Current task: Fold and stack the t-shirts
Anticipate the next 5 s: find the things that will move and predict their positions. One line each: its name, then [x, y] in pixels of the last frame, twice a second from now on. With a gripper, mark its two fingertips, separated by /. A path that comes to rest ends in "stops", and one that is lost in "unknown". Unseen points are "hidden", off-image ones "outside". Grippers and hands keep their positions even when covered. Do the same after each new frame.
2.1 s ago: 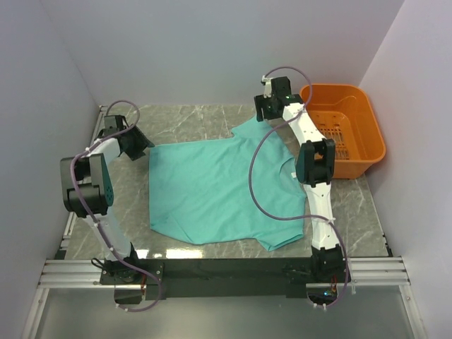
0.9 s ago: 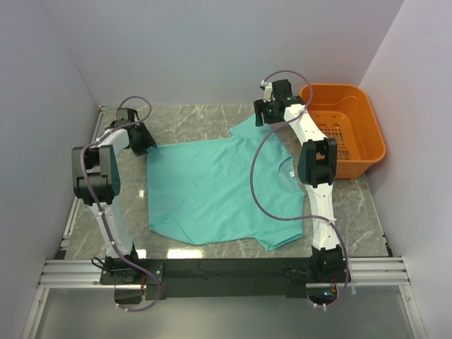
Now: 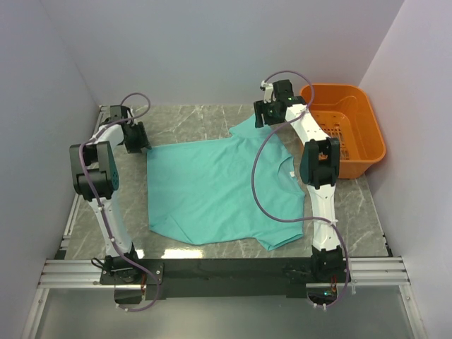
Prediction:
robot's left gripper: [142, 151]/[152, 148] [152, 148]/[157, 147] [153, 152]/[153, 152] [159, 161]/[159, 161] [156, 162]/[156, 162] [156, 164]/[156, 164] stops
robot's right gripper: [256, 127]/[268, 124] [256, 128]/[268, 125] [257, 123]/[270, 120] [263, 124]/[276, 120] [264, 135]/[272, 131] [264, 140]/[271, 137] [266, 146]/[268, 145] [270, 161]/[270, 161] [260, 128]/[268, 125] [260, 129]/[269, 125] [257, 134]/[265, 128]

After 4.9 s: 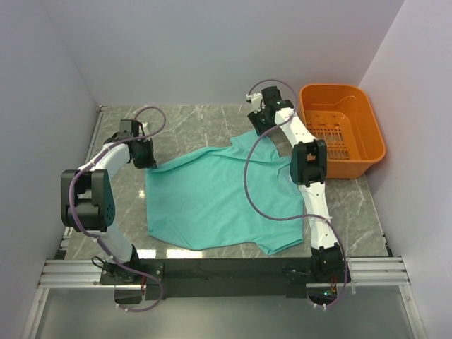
teal t-shirt: [227, 196] [227, 196] [226, 195] [224, 190] [222, 184] [222, 184] [222, 186] [221, 189] [220, 191] [220, 194] [220, 195]
robot's left gripper: [156, 166]/[156, 166] [156, 166]/[156, 166] [156, 166]/[156, 166] [150, 157]/[150, 157] [145, 139]/[145, 139] [148, 141]/[148, 141] [149, 149]/[149, 149] [145, 149]/[145, 149] [145, 153]/[145, 153] [145, 155]/[145, 155] [145, 158]/[145, 158]
robot's right gripper: [257, 135]/[265, 129] [256, 133]/[262, 128] [258, 131]/[258, 131] [256, 122]/[256, 122] [266, 102]/[266, 102] [265, 114]/[265, 114] [265, 125]/[265, 125] [271, 130]/[271, 130] [272, 138]/[272, 138] [273, 151]/[273, 151] [274, 159]/[274, 159]

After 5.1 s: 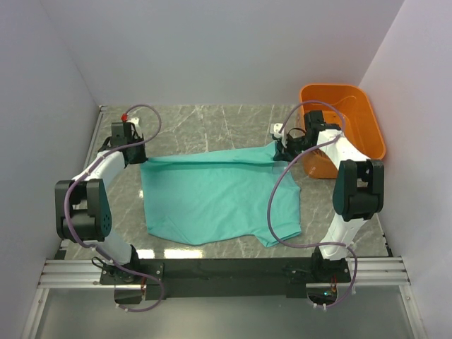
robot's left gripper: [145, 158]/[145, 158] [146, 161]/[146, 161] [145, 163]/[145, 163] [147, 163]/[147, 163] [146, 164]/[148, 164] [134, 156]/[149, 154] [143, 163]/[155, 161] [139, 156]/[153, 153] [129, 161]/[150, 159] stops
robot's right gripper: [274, 159]/[274, 159] [274, 162]/[274, 162] [274, 167]/[274, 167] [274, 170]/[274, 170] [273, 170]/[273, 170] [273, 169]/[273, 169] [275, 170]/[275, 169] [274, 171]/[275, 166] [246, 168]/[250, 162] [238, 170]/[242, 165] [242, 188]/[245, 183]

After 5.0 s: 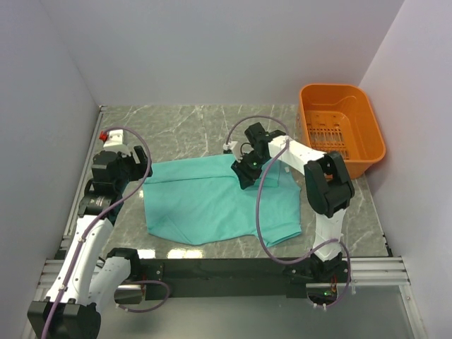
robot's left gripper: [129, 162]/[150, 160] [129, 162]/[150, 159] [129, 161]/[150, 158] [146, 165]/[161, 158] [149, 164]/[161, 155] [149, 165]/[161, 156] [149, 165]/[161, 156] [149, 164]/[161, 155] [134, 144]/[152, 135] [134, 167]/[146, 159] [140, 174]/[149, 167]
robot's right gripper: [242, 188]/[245, 183] [245, 191]/[247, 186] [269, 155]/[276, 151] [275, 148]/[282, 147] [275, 151]/[282, 149] [275, 153]/[281, 152] [278, 157]/[280, 156] [280, 159]/[287, 158] [268, 162]/[276, 154] [262, 170]/[269, 161] [263, 168]/[269, 160]

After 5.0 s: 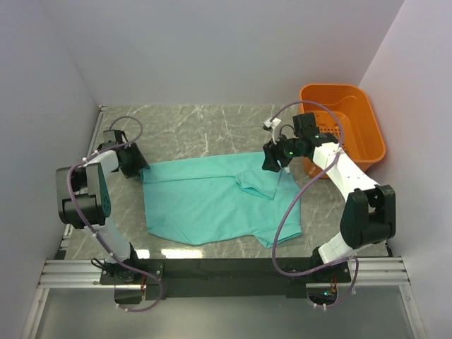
teal t-shirt: [221, 198] [221, 198] [206, 191] [193, 186] [193, 186] [198, 180] [208, 168] [214, 162] stops
robot's left gripper: [140, 173]/[149, 167] [147, 170]/[147, 170] [138, 150]/[138, 150] [129, 146]/[129, 146] [129, 146]/[129, 146] [129, 146]/[129, 146] [137, 139]/[137, 139] [133, 137]/[141, 130] [126, 138]/[140, 132] [149, 178]/[162, 173] [151, 173]/[165, 176]
robot's right gripper: [263, 168]/[269, 160] [265, 166]/[272, 159] [267, 161]/[275, 155] [265, 147]/[274, 144] [257, 152]/[267, 150] [261, 148]/[261, 148] [268, 124]/[268, 124] [267, 113]/[276, 110] [255, 174]/[257, 162] [263, 204]/[266, 192] [265, 202]/[268, 191]

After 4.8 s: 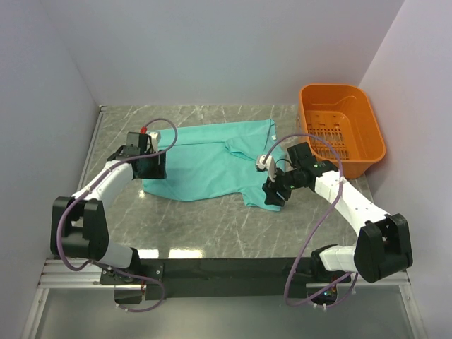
teal t-shirt: [214, 162] [214, 162] [214, 162] [214, 162] [214, 162] [214, 162] [215, 161] [215, 158] [214, 155] stops
robot's left gripper: [151, 176]/[166, 176] [153, 176]/[165, 180] [157, 178]/[164, 181] [159, 173]/[159, 173] [160, 173]/[160, 173] [161, 175]/[161, 175] [160, 171]/[160, 171] [155, 165]/[155, 165] [148, 163]/[148, 163] [146, 167]/[146, 167] [144, 166]/[144, 166]
robot's right gripper: [265, 203]/[268, 191] [265, 202]/[269, 191] [266, 201]/[269, 190] [268, 203]/[271, 192] [280, 215]/[277, 202] [277, 214]/[276, 205] [277, 196]/[277, 196] [277, 180]/[277, 180] [278, 170]/[278, 170] [276, 156]/[276, 156] [274, 147]/[274, 147]

